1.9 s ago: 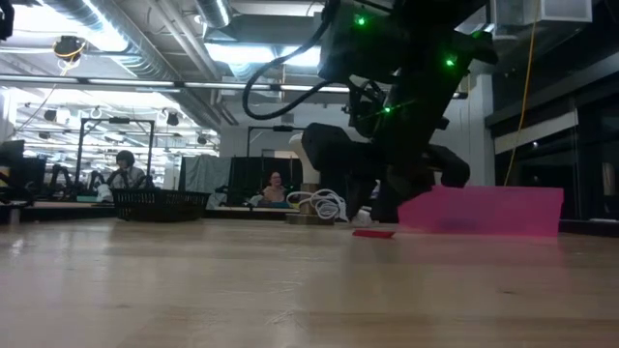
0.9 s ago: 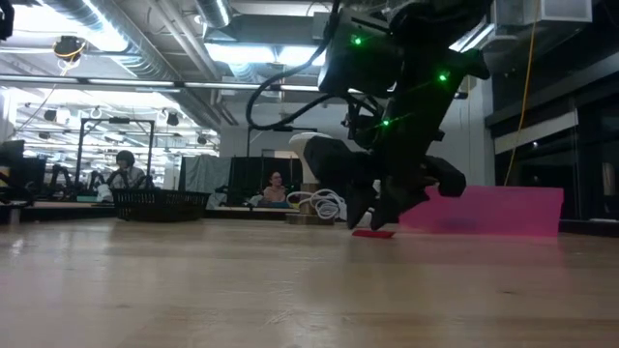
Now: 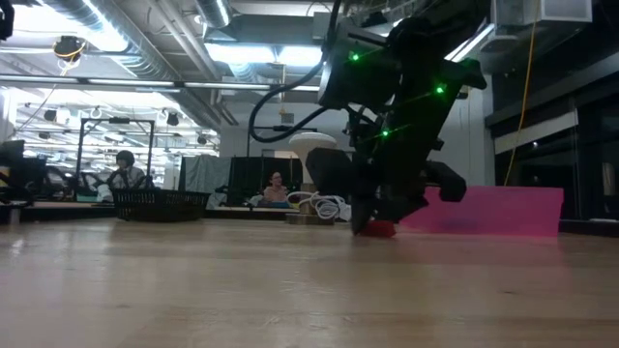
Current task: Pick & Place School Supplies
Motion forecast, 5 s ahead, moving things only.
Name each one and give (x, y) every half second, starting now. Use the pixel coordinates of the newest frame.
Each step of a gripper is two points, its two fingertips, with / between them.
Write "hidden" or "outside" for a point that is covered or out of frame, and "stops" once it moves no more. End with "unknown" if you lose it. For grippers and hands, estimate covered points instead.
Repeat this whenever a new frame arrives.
robot's right gripper: (355, 228)/(374, 229) (364, 228)/(366, 228) (249, 59)/(253, 61) outside outside outside outside outside outside outside outside

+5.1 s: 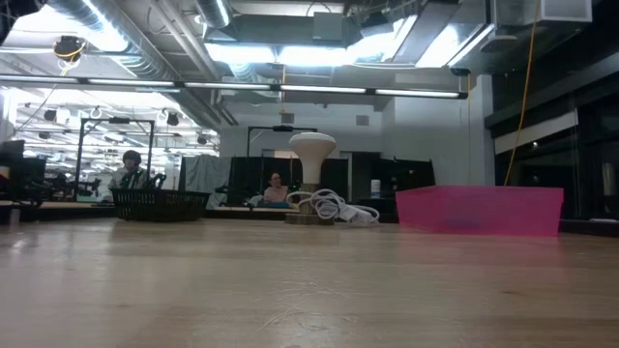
robot's left gripper: outside outside (5, 6)/outside (185, 30)/(174, 17) (136, 55)/(124, 46) (141, 114)/(132, 107) (160, 124)/(162, 112) (122, 115)/(127, 106) (134, 118)/(139, 109) (147, 122)/(151, 112) (153, 123)/(158, 113)
robot's right gripper: outside outside outside outside outside outside outside outside/(261, 7) (433, 60)/(419, 80) (490, 41)/(472, 56) (507, 60)/(487, 75)

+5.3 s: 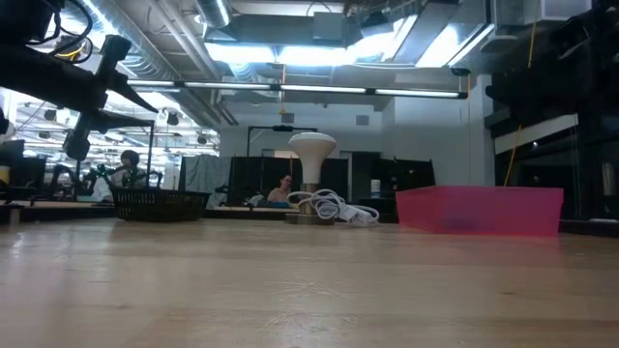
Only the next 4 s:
robot's left gripper: (154, 123)/(158, 113) (161, 129)/(165, 117) (138, 131)/(140, 116) (173, 84)/(171, 79) (162, 95)/(156, 92) stops

